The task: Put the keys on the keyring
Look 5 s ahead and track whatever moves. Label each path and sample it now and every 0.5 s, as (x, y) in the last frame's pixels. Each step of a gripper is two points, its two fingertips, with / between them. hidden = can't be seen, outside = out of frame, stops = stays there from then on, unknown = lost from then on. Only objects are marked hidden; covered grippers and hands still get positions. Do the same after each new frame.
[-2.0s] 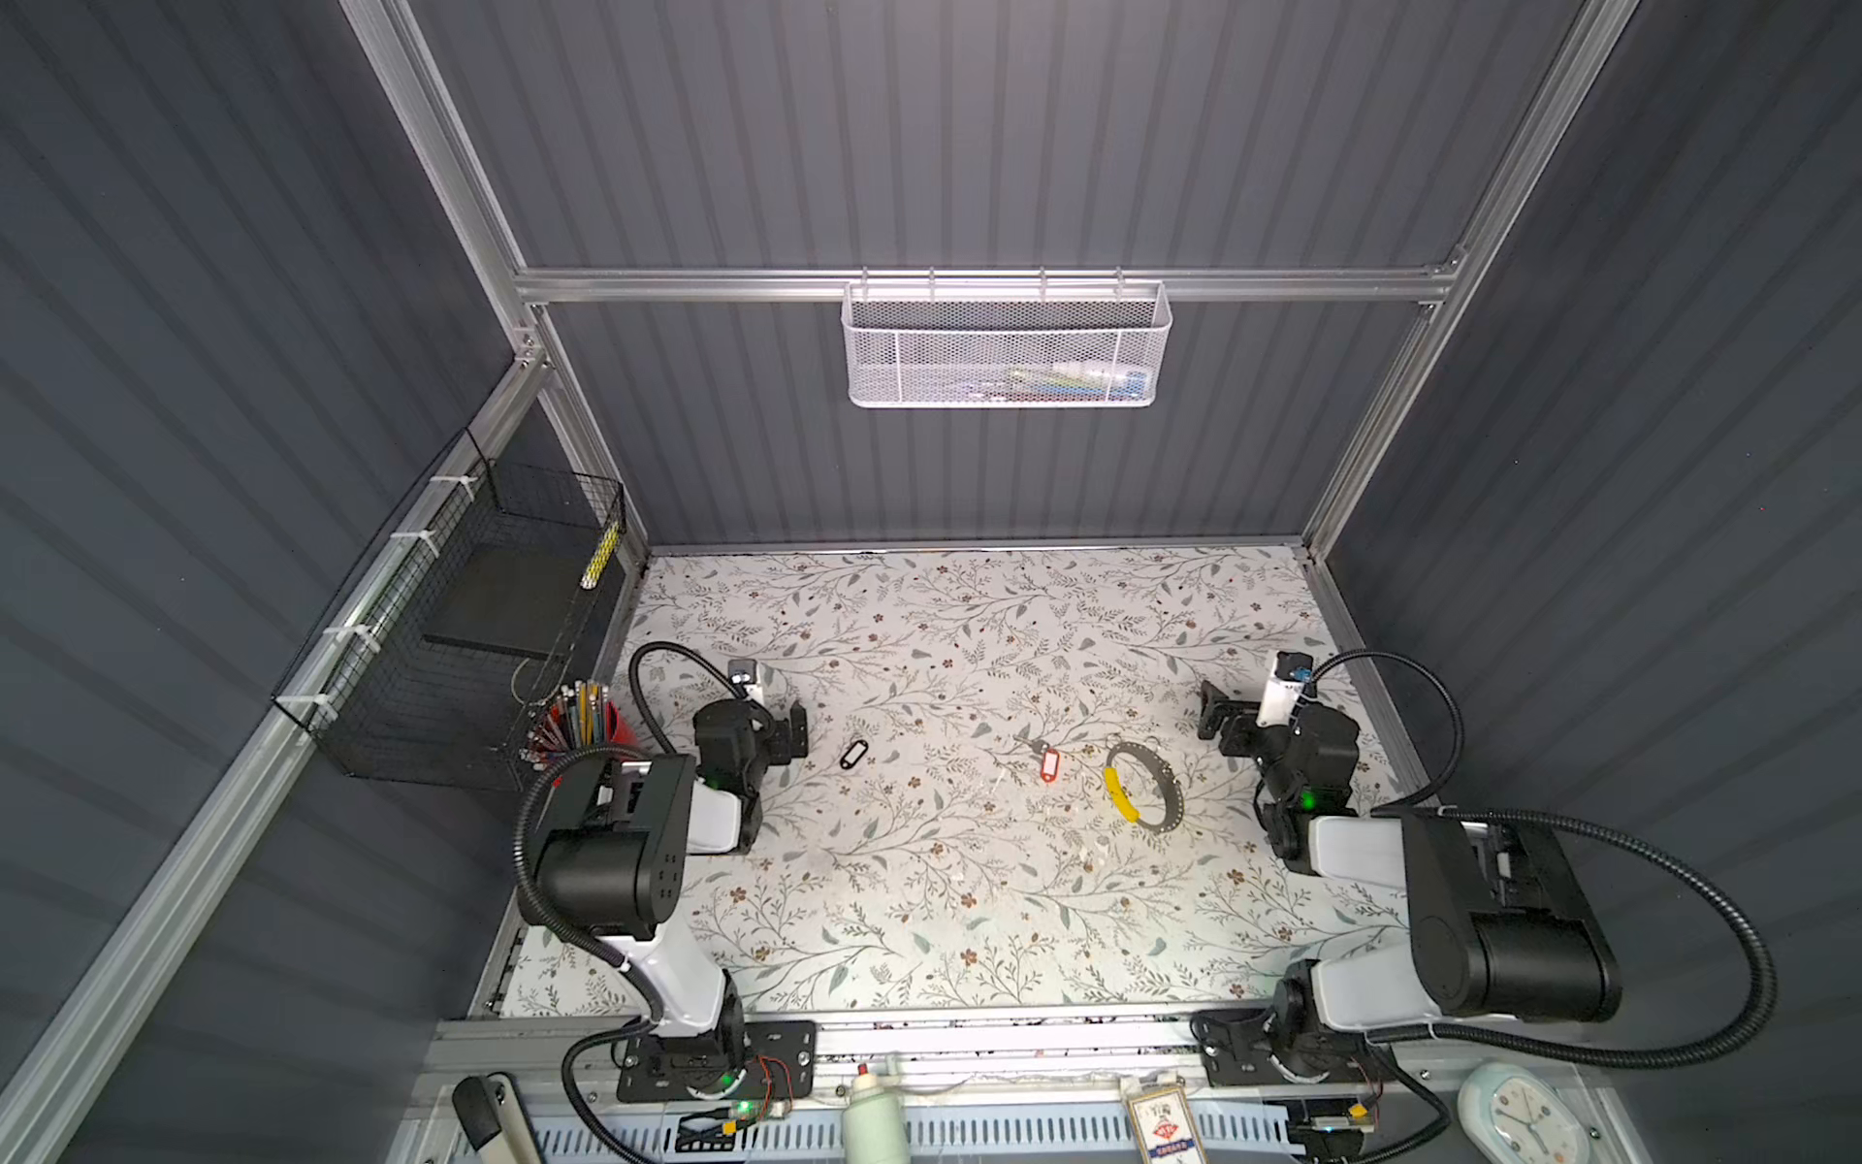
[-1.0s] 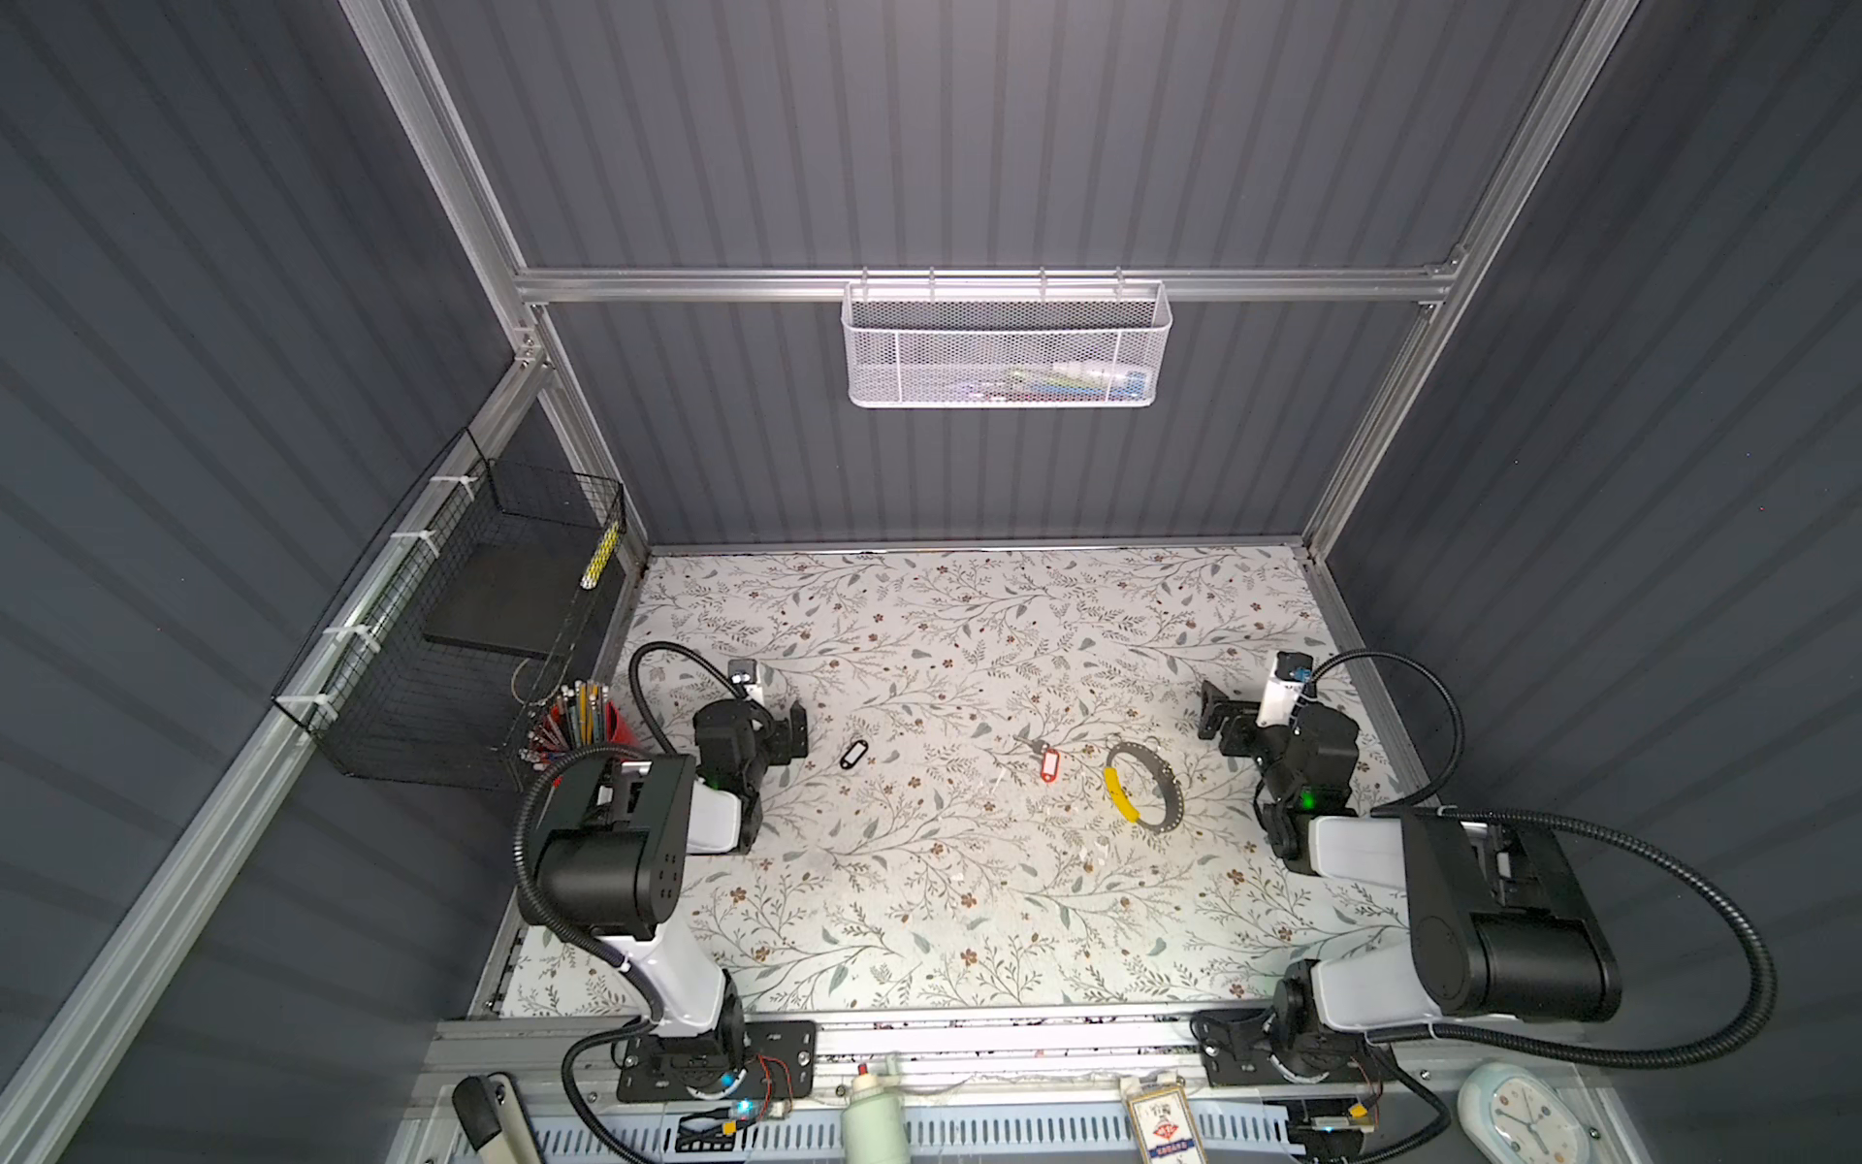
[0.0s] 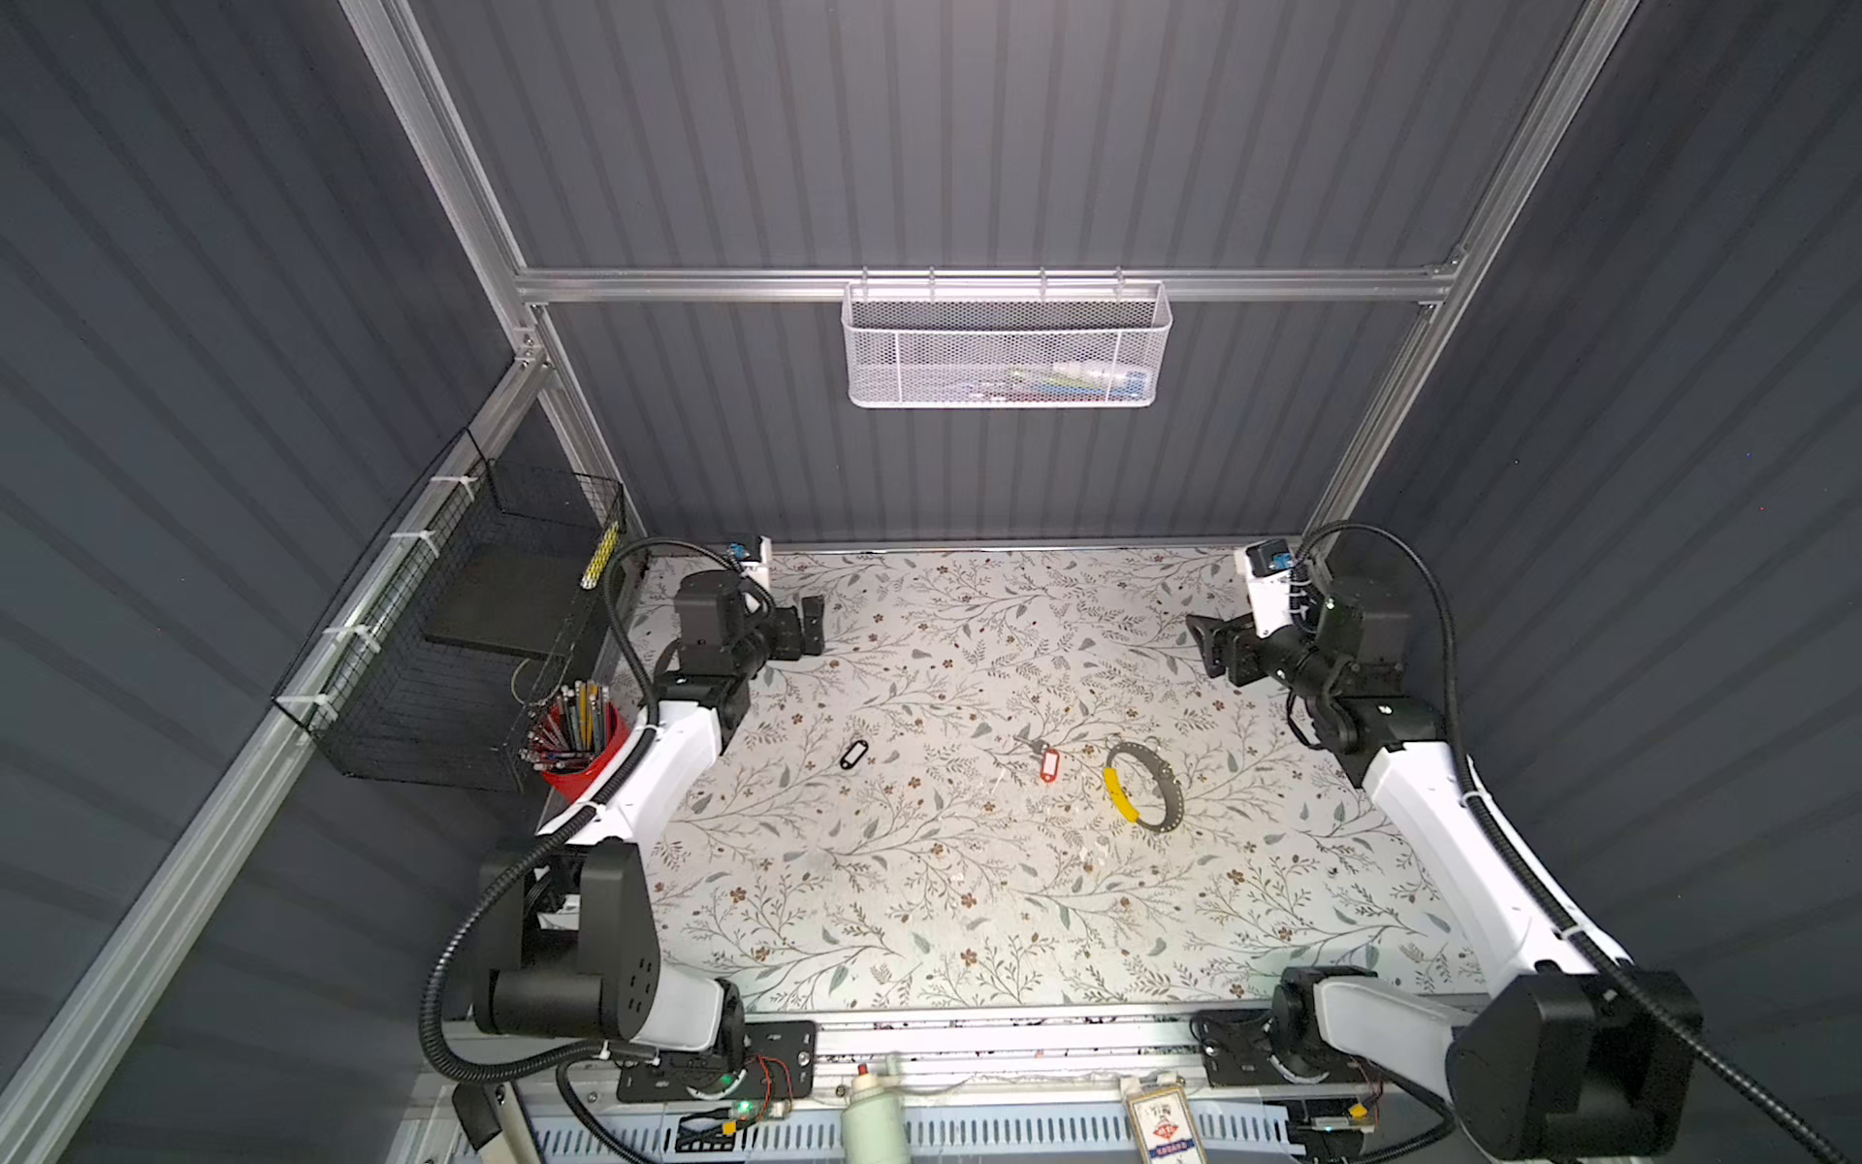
large metal keyring with yellow grip: (1143, 786) (1143, 786) (1143, 786) (1143, 786) (1143, 786) (1143, 786) (1143, 786) (1142, 785) (1125, 768) (1086, 733) (1079, 733)
robot's left gripper: (753, 600)/(822, 602) (865, 637)/(925, 662) (890, 656)/(945, 686) (888, 655)/(944, 686) (881, 653)/(937, 683) (879, 656)/(936, 687) (878, 660)/(935, 691) (877, 664)/(934, 695) (877, 663)/(933, 694) (895, 664)/(944, 696) (951, 656)/(981, 696)
robot's right gripper: (1194, 620)/(1252, 599) (1150, 720)/(1179, 689) (1139, 721)/(1155, 697) (1131, 723)/(1145, 701) (1125, 727)/(1139, 708) (1119, 734)/(1132, 717) (1119, 735)/(1129, 722) (1119, 737)/(1124, 730) (1118, 727)/(1118, 727) (1108, 706)/(1109, 705) (1083, 680)/(1083, 679)

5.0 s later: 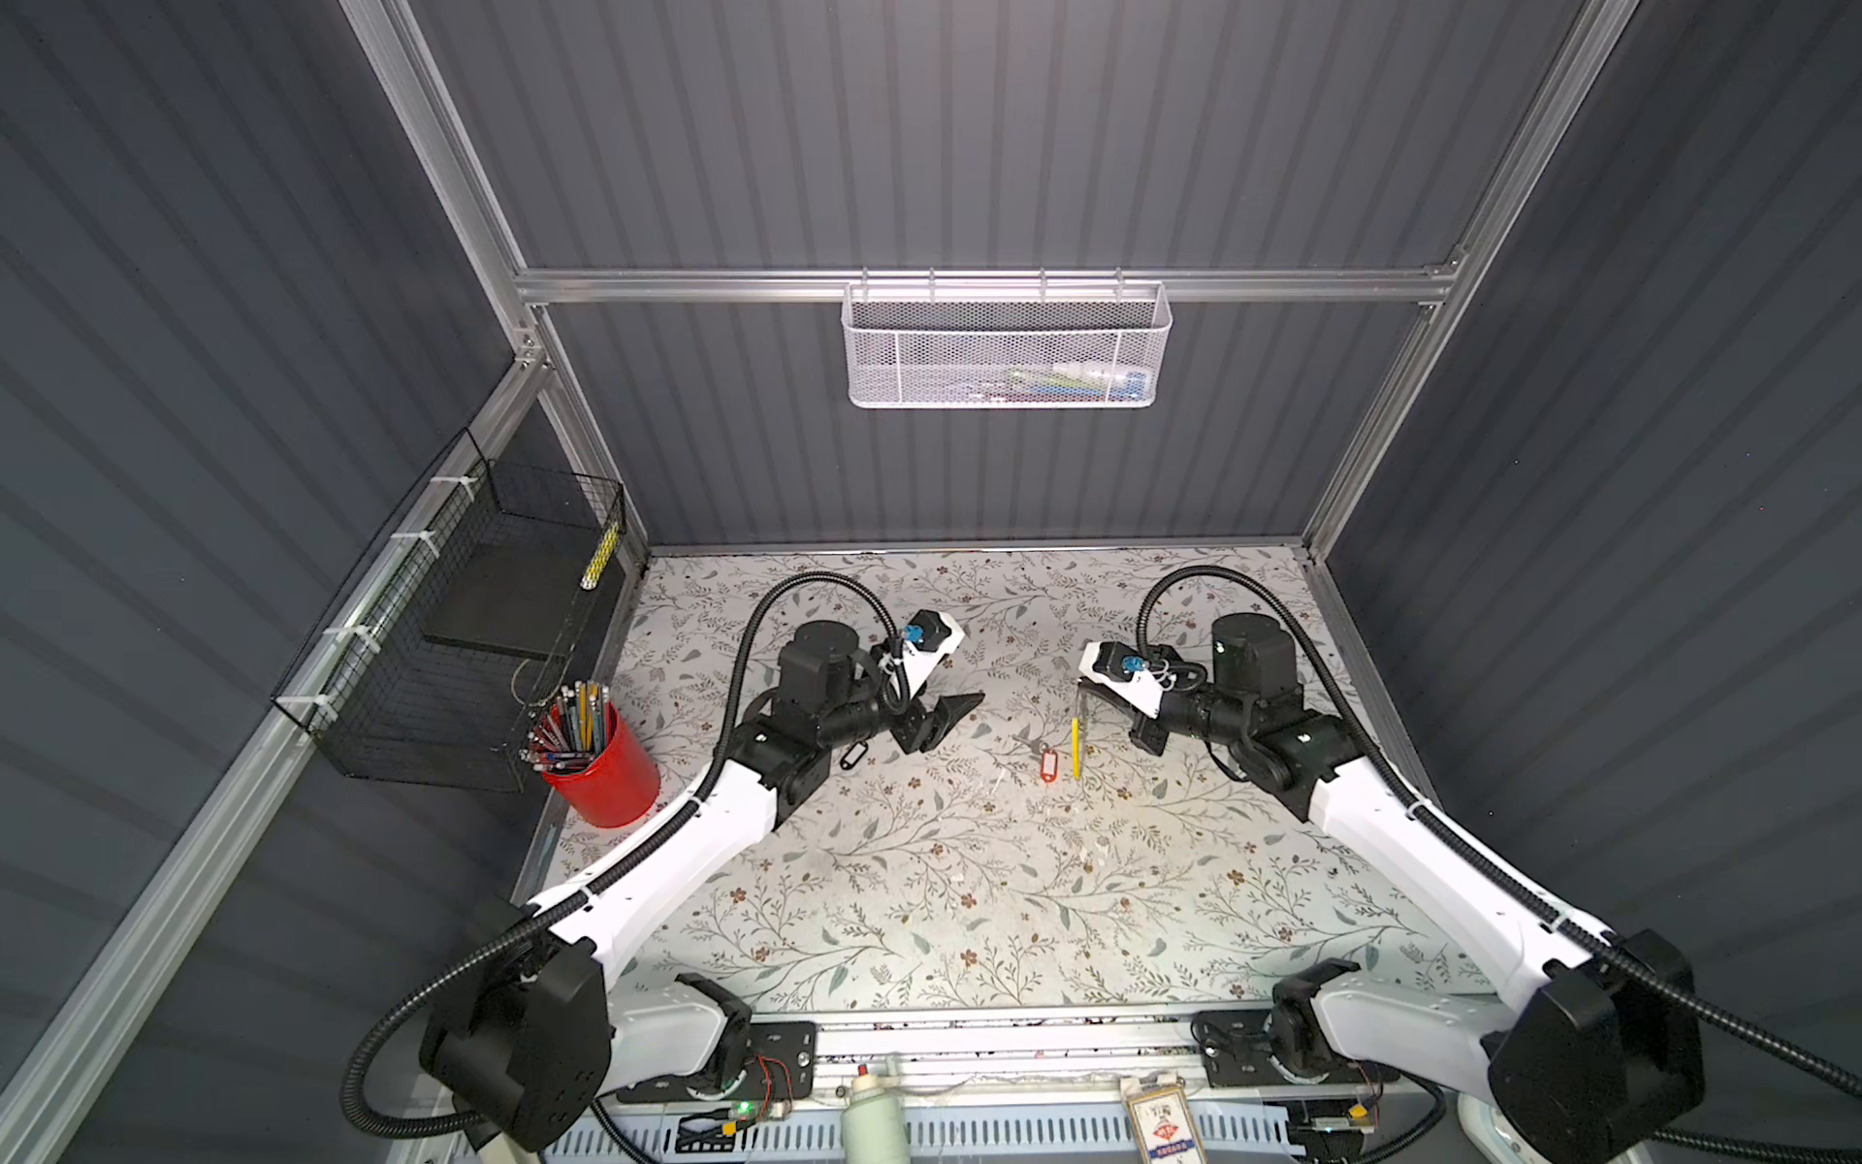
large metal keyring with yellow grip: (1079, 733) (1075, 751) (1072, 760) (1064, 765) (1048, 757) (1047, 752) (1048, 752) (1044, 754) (1065, 739) (1062, 762) (1064, 767)
robot's left gripper: (951, 656)/(981, 696) (1006, 679)/(1019, 722) (1040, 699)/(1046, 732) (1046, 702)/(1050, 724) (1058, 708)/(1060, 724) stops
robot's right gripper: (1083, 680)/(1083, 679) (1074, 699)/(1074, 696) (1068, 708)/(1068, 708) (1065, 713)/(1065, 712) (1063, 715)/(1063, 715) (1063, 720)/(1063, 720) (1063, 720)/(1064, 717) (1083, 732)/(1092, 703) (1092, 740)/(1100, 718) (1085, 726)/(1089, 710) (1077, 722)/(1080, 710)

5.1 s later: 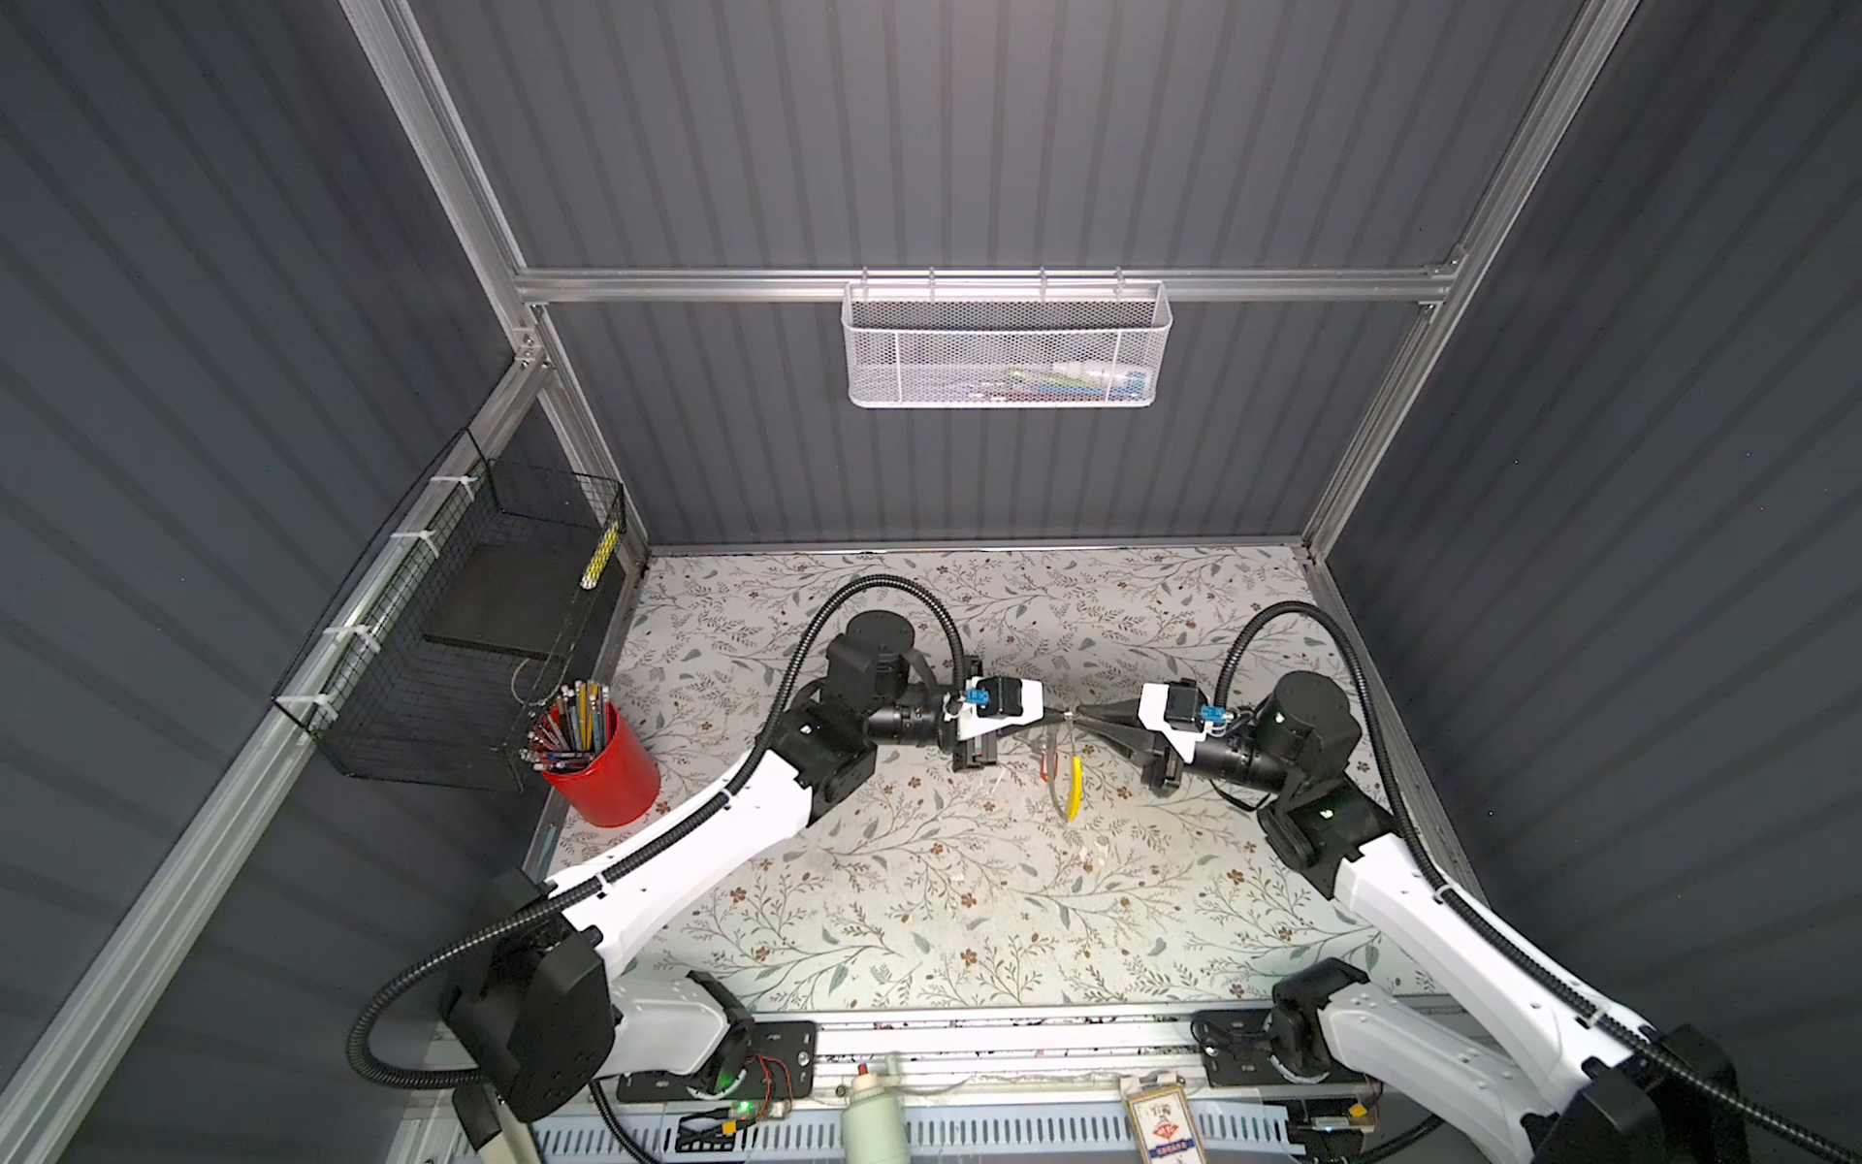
large metal keyring with yellow grip: (1065, 768) (1062, 762) (1062, 769) (1065, 753) (1062, 762) (1071, 740) (1068, 727) (1064, 728) (1074, 735) (1082, 728) (1078, 718)
robot's left gripper: (1062, 716)/(1062, 716) (1063, 714)/(1063, 714) (1064, 714)/(1064, 714) (1058, 703)/(1059, 729) (1051, 686)/(1053, 721) (1055, 670)/(1062, 700) (1058, 667)/(1066, 694) (1067, 673)/(1072, 687) (1079, 690)/(1079, 690) (1068, 670)/(1068, 670) (1084, 661)/(1084, 661)
robot's right gripper: (1074, 721)/(1077, 710) (1071, 723)/(1073, 714) (1070, 718)/(1070, 714) (1068, 719)/(1068, 718) (1074, 710)/(1074, 709) (1082, 690)/(1082, 690) (1082, 692)/(1082, 691) (1081, 688)/(1081, 688) (1082, 694)/(1095, 673) (1108, 695)/(1118, 681) (1095, 680)/(1099, 673)

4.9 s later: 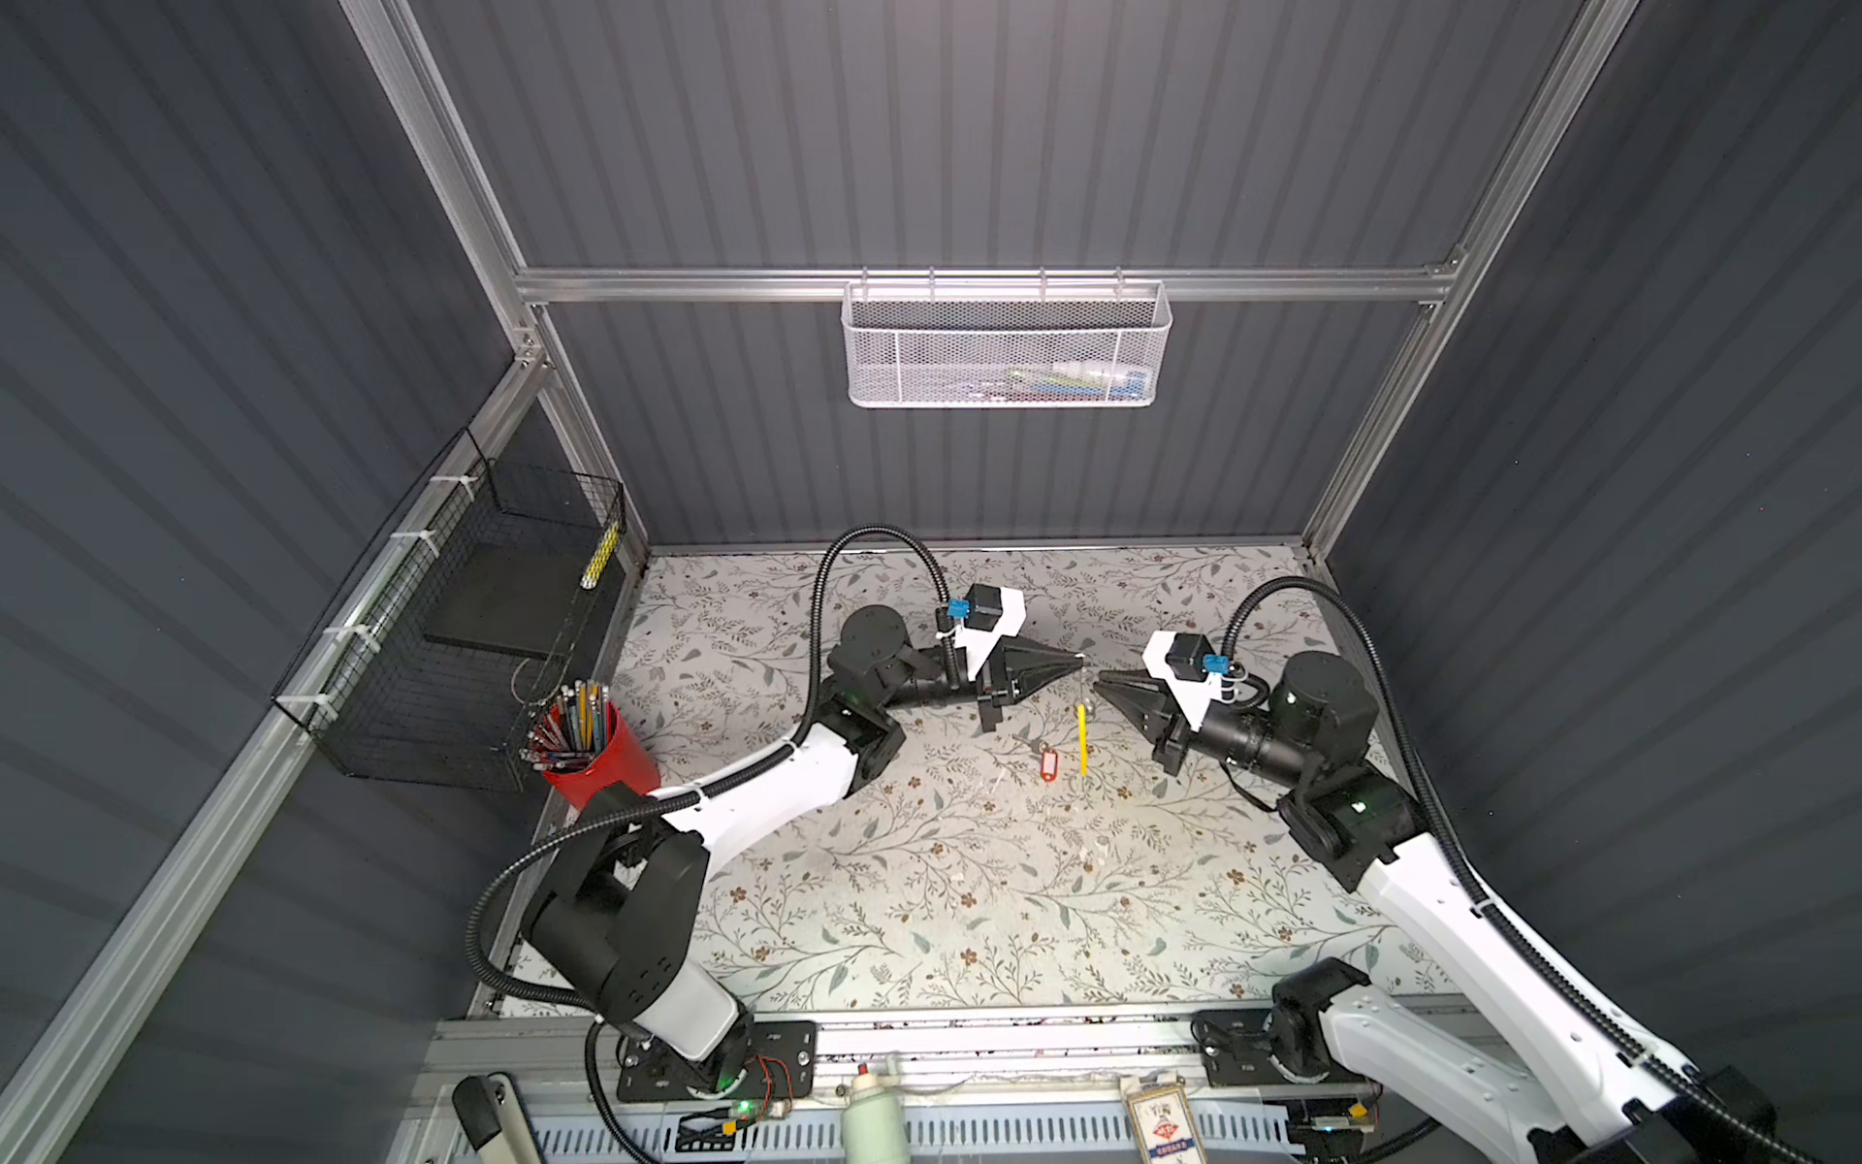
large metal keyring with yellow grip: (1082, 722) (1065, 707) (1068, 715) (1070, 722) (1063, 727) (1065, 734) (1067, 741) (1053, 736) (1050, 739) (1074, 748) (1074, 760)
robot's left gripper: (1081, 661)/(1081, 661) (1085, 663)/(1085, 663) (1085, 668)/(1085, 668) (1085, 671)/(1085, 671) (1085, 677)/(1085, 677) (1082, 660)/(1084, 693) (1068, 662)/(1074, 702) (1059, 685)/(1064, 717) (1062, 690)/(1064, 706) (1068, 705)/(1068, 705) (1075, 712)/(1075, 712)
robot's right gripper: (1096, 684)/(1101, 676) (1091, 677)/(1095, 669) (1086, 683)/(1089, 673) (1083, 691)/(1086, 682) (1085, 689)/(1087, 683) (1085, 692)/(1085, 692) (1088, 698)/(1088, 698) (1076, 701)/(1077, 701) (1075, 704)/(1075, 704) (1078, 707)/(1081, 700) (1088, 729)/(1092, 716)

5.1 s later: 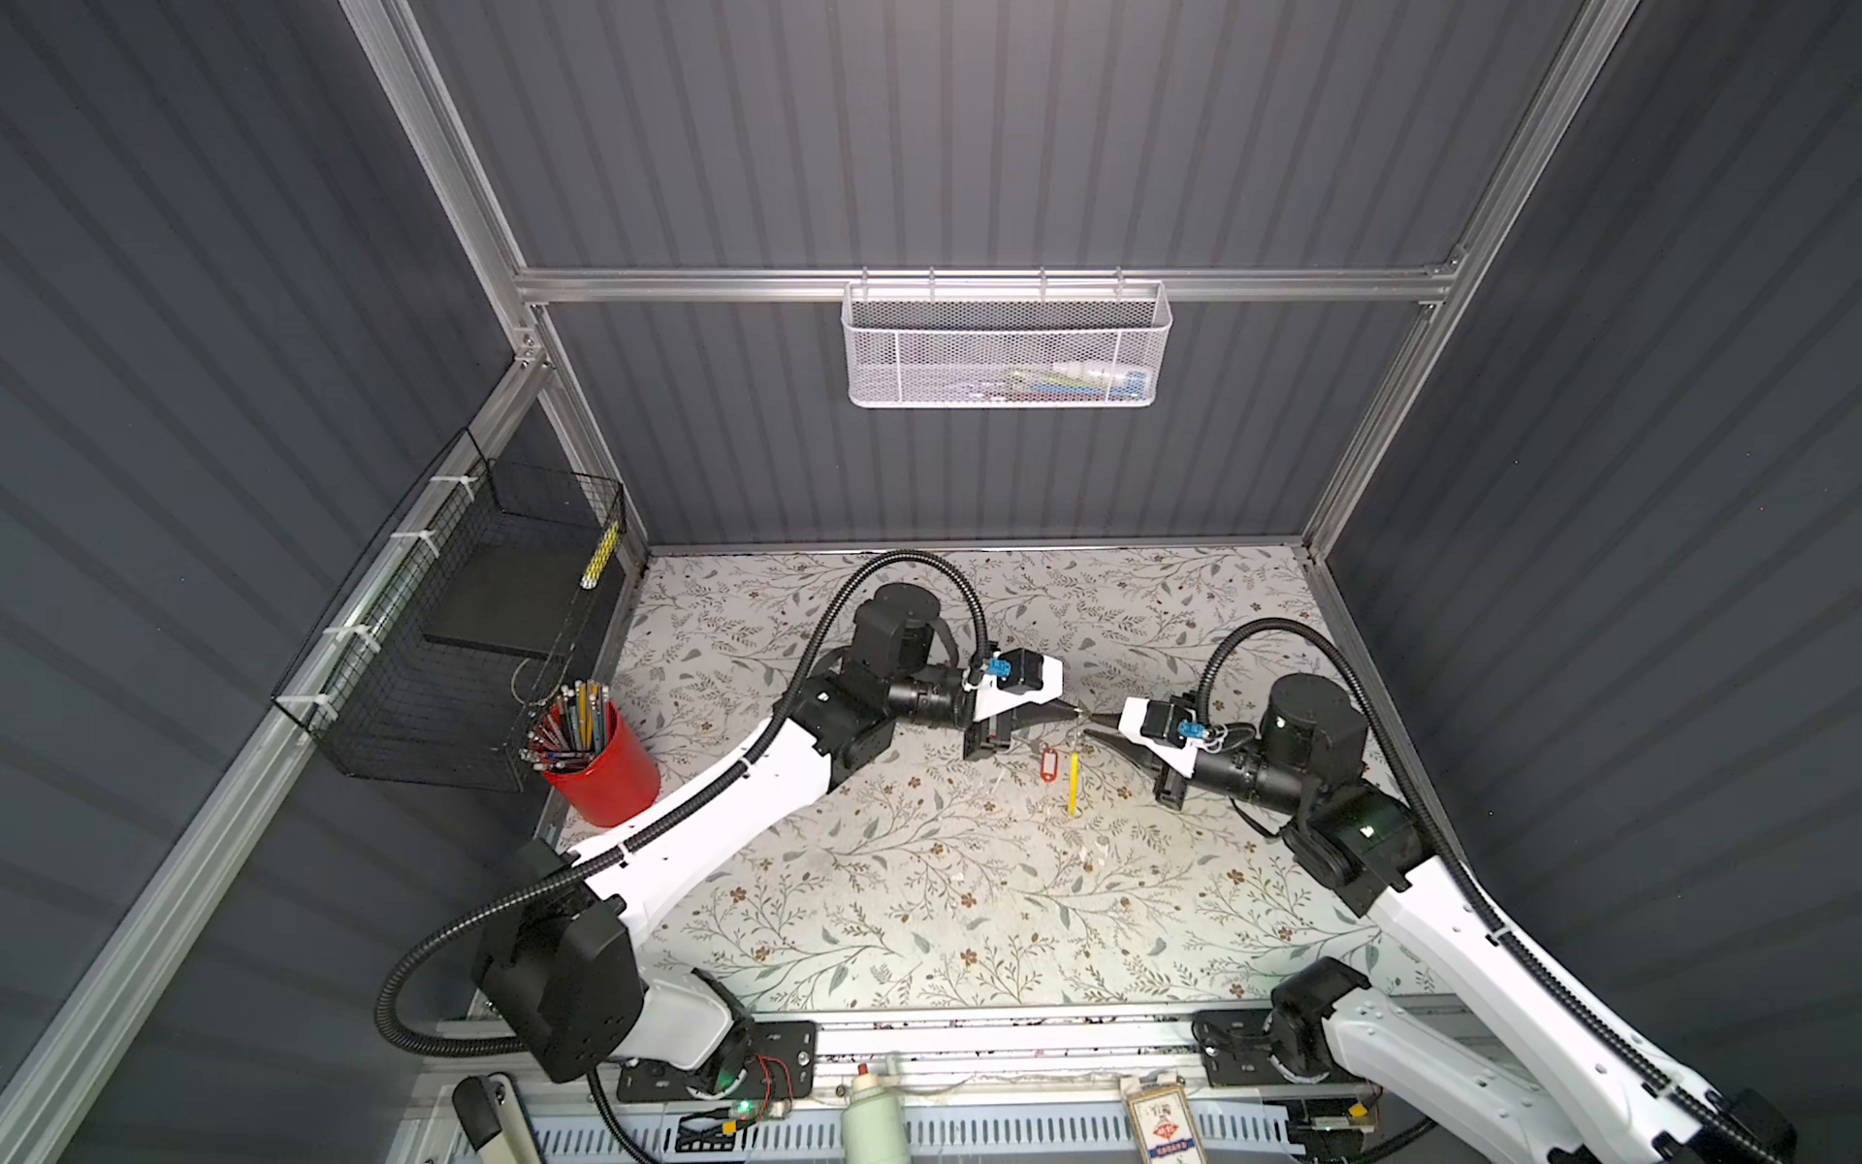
large metal keyring with yellow grip: (1074, 762) (1077, 762) (1072, 770) (1073, 766) (1062, 768) (1072, 785) (1076, 803) (1081, 805) stops
robot's left gripper: (1077, 714)/(1077, 714) (1078, 721)/(1078, 721) (1076, 725)/(1076, 725) (1043, 687)/(1047, 725) (941, 684)/(958, 700) (853, 718)/(879, 718) (842, 718)/(864, 716) (842, 714)/(866, 726) (840, 731)/(869, 745) (848, 746)/(883, 752) (899, 770)/(934, 767)
robot's right gripper: (1086, 729)/(1090, 717) (1081, 729)/(1085, 718) (1081, 726)/(1081, 726) (1083, 727)/(1083, 726) (1077, 726)/(1077, 725) (1083, 738)/(1083, 738) (1080, 755)/(1080, 755) (1085, 761)/(1086, 760) stops

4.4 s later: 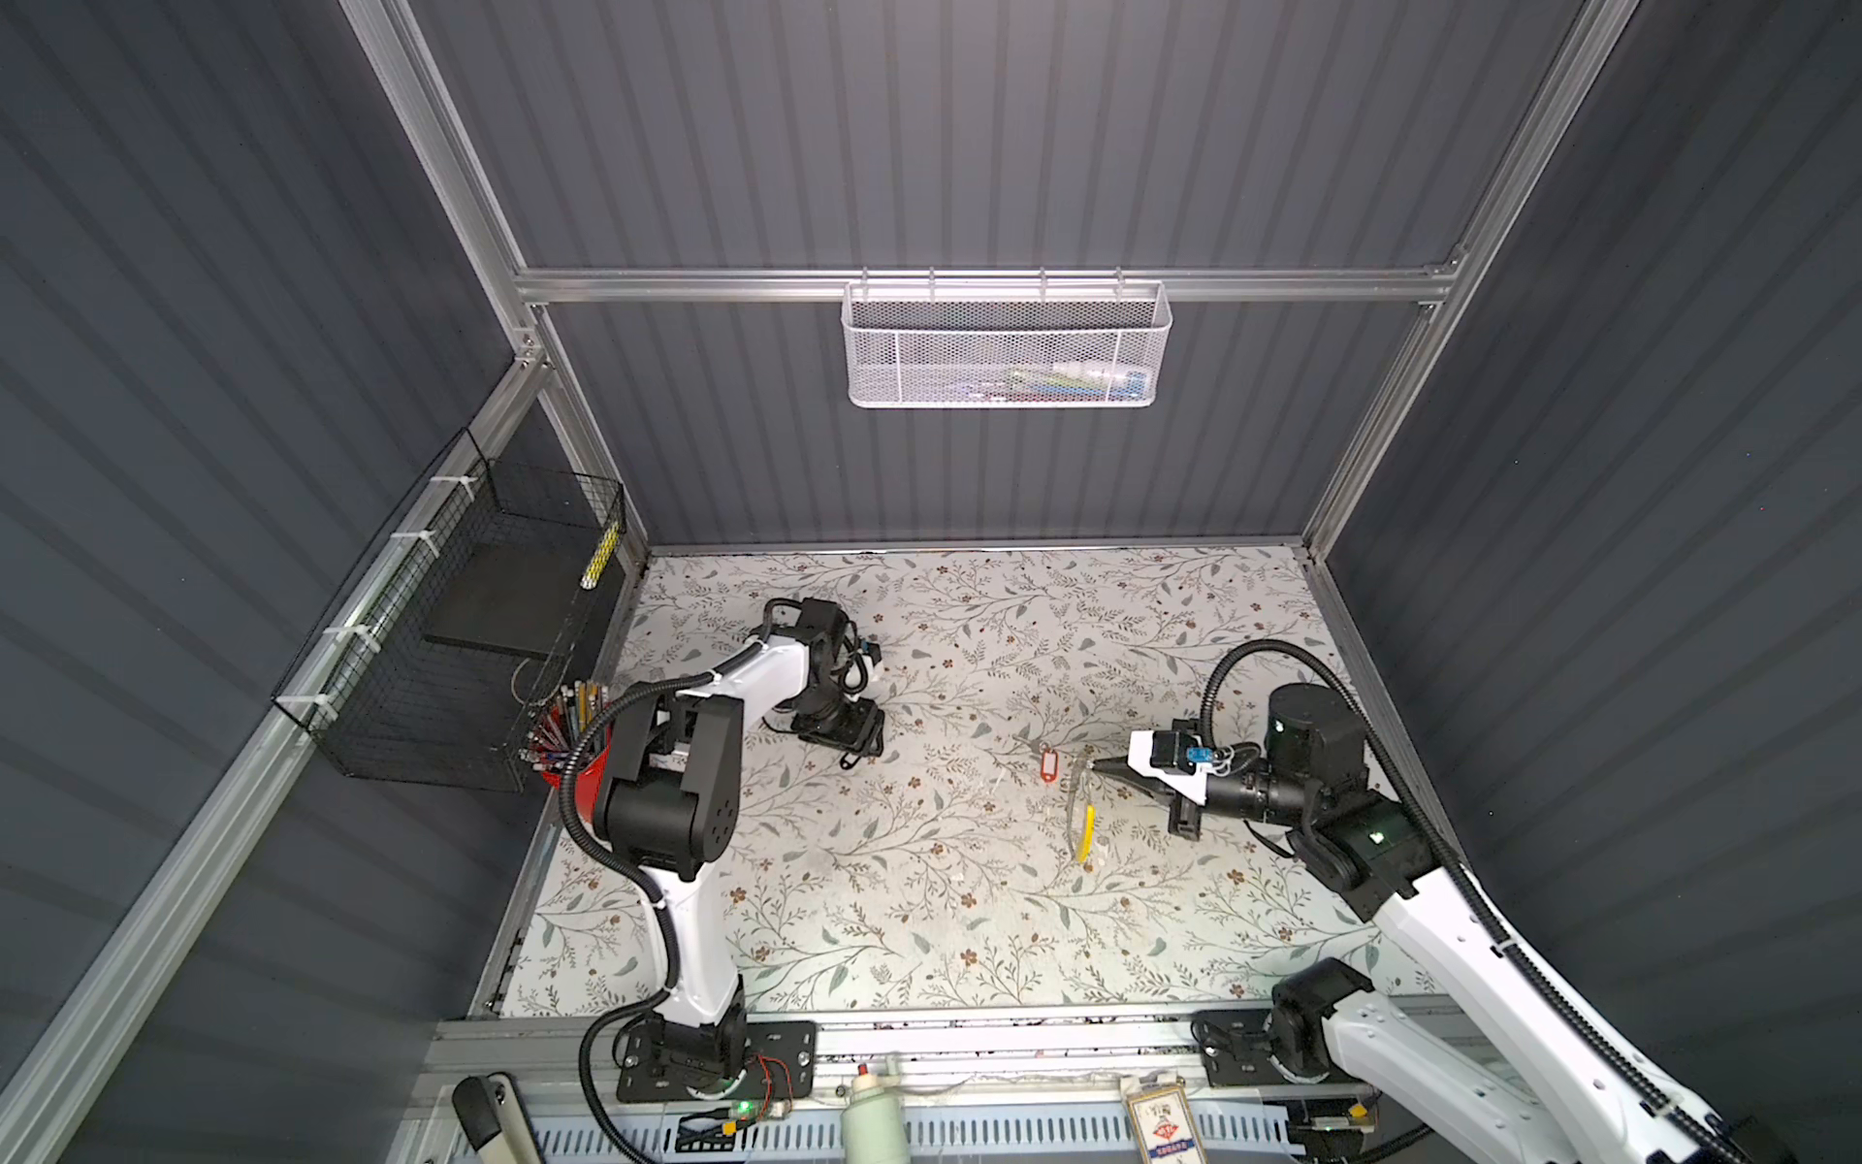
key with black tag: (855, 754) (870, 765) (884, 776) (893, 783) (893, 783) (903, 785) (924, 789) (931, 780) stops
robot's left gripper: (845, 744)/(880, 753) (892, 766)/(927, 765) (880, 751)/(917, 756) (891, 767)/(920, 762) (876, 766)/(919, 762) (893, 788)/(940, 785) (934, 800)/(976, 793) (912, 781)/(948, 787) (895, 758)/(920, 773) stops

